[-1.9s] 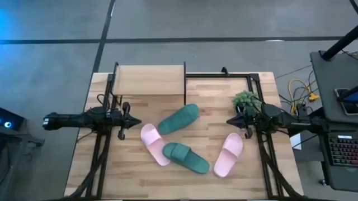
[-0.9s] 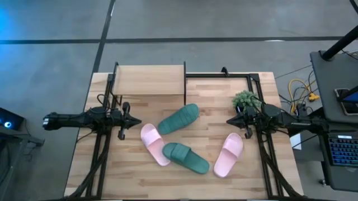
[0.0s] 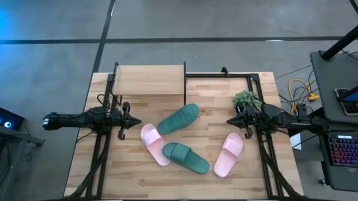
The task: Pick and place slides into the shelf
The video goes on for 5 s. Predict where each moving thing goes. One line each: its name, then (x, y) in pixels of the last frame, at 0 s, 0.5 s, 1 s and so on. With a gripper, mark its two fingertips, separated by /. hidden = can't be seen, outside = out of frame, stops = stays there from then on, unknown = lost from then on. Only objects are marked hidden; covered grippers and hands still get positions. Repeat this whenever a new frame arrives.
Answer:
robot's right gripper: (226, 122)/(226, 122) (226, 122)/(226, 122) (226, 122)/(226, 122) (227, 120)/(227, 120) (235, 98)/(235, 98) (258, 94)/(258, 94) (229, 105)/(230, 103) (226, 128)/(231, 124) (221, 160)/(227, 154) (236, 166)/(242, 162) (236, 156)/(243, 153)

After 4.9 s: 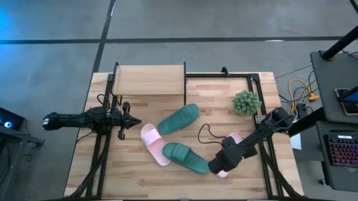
pink slide sandal: (229, 155) (228, 155) (228, 154) (215, 155) (197, 126) (178, 97) (166, 79) (164, 79) stops
robot's left gripper: (141, 122)/(141, 122) (141, 122)/(141, 122) (141, 122)/(141, 122) (141, 122)/(141, 122) (141, 122)/(141, 122) (141, 122)/(141, 122) (140, 120)/(140, 120) (129, 99)/(129, 99) (133, 101)/(133, 101) (129, 97)/(129, 97) (124, 94)/(124, 94)
robot's right gripper: (236, 157)/(243, 154) (231, 155)/(237, 150) (234, 150)/(238, 146) (219, 145)/(219, 145) (182, 108)/(182, 108) (170, 77)/(170, 77) (170, 66)/(170, 65) (165, 71)/(168, 67) (163, 72)/(168, 66) (173, 79)/(177, 73) (176, 81)/(176, 81)

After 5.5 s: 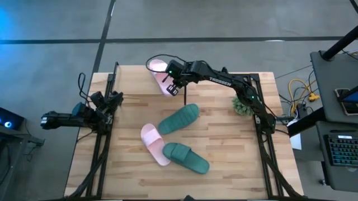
pink slide sandal: (155, 145) (155, 145) (155, 145) (155, 145) (155, 145) (155, 145) (155, 145) (154, 144) (152, 142) (147, 130) (141, 110)
robot's left gripper: (124, 94)/(124, 94) (124, 94)/(124, 94) (124, 94)/(124, 94) (137, 98)/(137, 98) (146, 109)/(147, 113) (146, 128)/(147, 131) (149, 143)/(150, 146) (150, 142)/(152, 147) (147, 134)/(149, 138) (145, 133)/(145, 133) (139, 110)/(139, 110)
robot's right gripper: (177, 83)/(177, 83) (171, 89)/(171, 89) (169, 83)/(169, 83) (179, 73)/(179, 73) (192, 94)/(197, 90) (190, 116)/(197, 112) (197, 142)/(202, 135) (207, 153)/(212, 146) (210, 152)/(215, 146) (208, 149)/(213, 144) (201, 142)/(207, 136)

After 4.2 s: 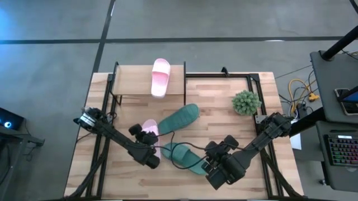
pink slide sandal: (151, 141) (145, 122) (139, 103) (133, 83) (138, 79) (140, 77) stops
robot's left gripper: (147, 133)/(148, 135) (140, 130)/(140, 130) (135, 90)/(135, 90) (128, 72)/(128, 72) (133, 64)/(133, 64) (137, 67)/(137, 67) (136, 66)/(138, 69) (133, 69)/(136, 74) (125, 75)/(126, 76) (129, 77)/(129, 77) (132, 80)/(132, 80)
robot's right gripper: (210, 151)/(215, 145) (205, 147)/(211, 141) (199, 137)/(205, 132) (195, 123)/(202, 118) (191, 115)/(198, 111) (187, 111)/(194, 107) (184, 105)/(190, 101) (183, 103)/(190, 99) (177, 80)/(177, 80) (177, 77)/(177, 76) (172, 78)/(172, 78)

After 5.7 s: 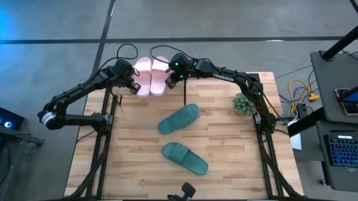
green slide sandal: (178, 119) (178, 119) (178, 119) (178, 119) (178, 119) (178, 119) (178, 119) (178, 119) (178, 118) (174, 126) (172, 138)
robot's left gripper: (132, 80)/(132, 80) (128, 81)/(128, 81) (141, 97)/(141, 97) (131, 102)/(131, 102) (123, 105)/(123, 105) (125, 110)/(125, 110) (130, 111)/(130, 111) stops
robot's right gripper: (170, 78)/(170, 78) (177, 83)/(177, 83) (189, 113)/(189, 113) (191, 152)/(191, 152) (186, 158)/(189, 158) (190, 141)/(195, 142) (193, 125)/(197, 126) (192, 119)/(197, 122) (189, 114)/(193, 116) (179, 118)/(180, 118) (178, 127)/(180, 126)

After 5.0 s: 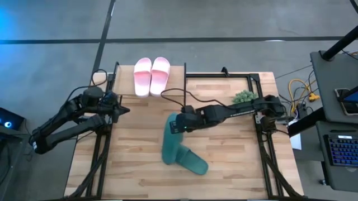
green slide sandal: (172, 138) (163, 141) (162, 139) (162, 136) (161, 135) (161, 137) (160, 140) (157, 139) stops
robot's left gripper: (131, 110)/(131, 110) (129, 114)/(129, 114) (146, 103)/(146, 103) (148, 120)/(148, 120) (148, 134)/(148, 134) (157, 140)/(157, 140) (155, 140)/(155, 140) (143, 136)/(143, 136) (150, 141)/(150, 141) (151, 133)/(152, 134) (153, 133)/(155, 140)
robot's right gripper: (178, 127)/(180, 126) (167, 131)/(169, 131) (164, 125)/(166, 124) (169, 122)/(171, 122) (166, 121)/(168, 121) (162, 126)/(165, 124) (156, 128)/(161, 126) (157, 128)/(163, 124) (171, 134)/(176, 129) (185, 138)/(189, 132) (192, 147)/(197, 142)

